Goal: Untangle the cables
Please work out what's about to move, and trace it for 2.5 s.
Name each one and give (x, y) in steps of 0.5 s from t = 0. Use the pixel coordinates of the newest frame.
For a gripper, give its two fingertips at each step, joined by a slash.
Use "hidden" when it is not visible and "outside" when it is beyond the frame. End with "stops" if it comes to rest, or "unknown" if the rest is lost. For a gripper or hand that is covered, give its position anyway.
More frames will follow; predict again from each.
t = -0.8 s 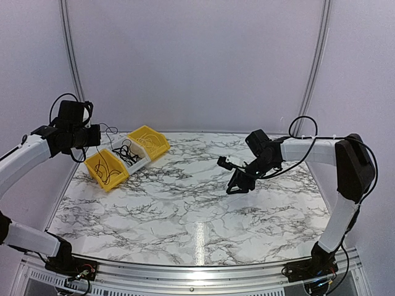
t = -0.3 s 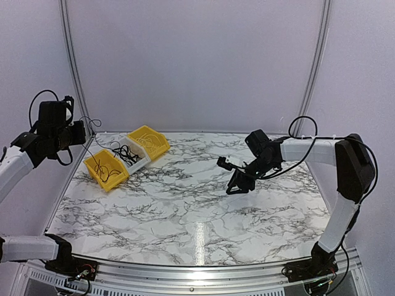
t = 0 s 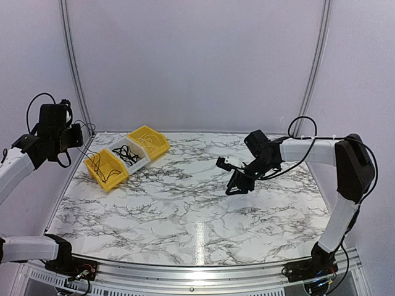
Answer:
thin black cable: (97, 162) (103, 166) (106, 169) (107, 171) (107, 170) (107, 167)
robot's left gripper: (74, 132)/(74, 132) (84, 147)/(85, 147) (88, 155)/(88, 155) (96, 166)/(96, 166) (101, 165)/(104, 165) (83, 136)/(94, 133)
robot's right gripper: (227, 194)/(228, 187) (226, 195)/(227, 188) (226, 196)/(227, 189) (226, 196)/(228, 189) (226, 197)/(227, 190) (231, 185)/(233, 178)

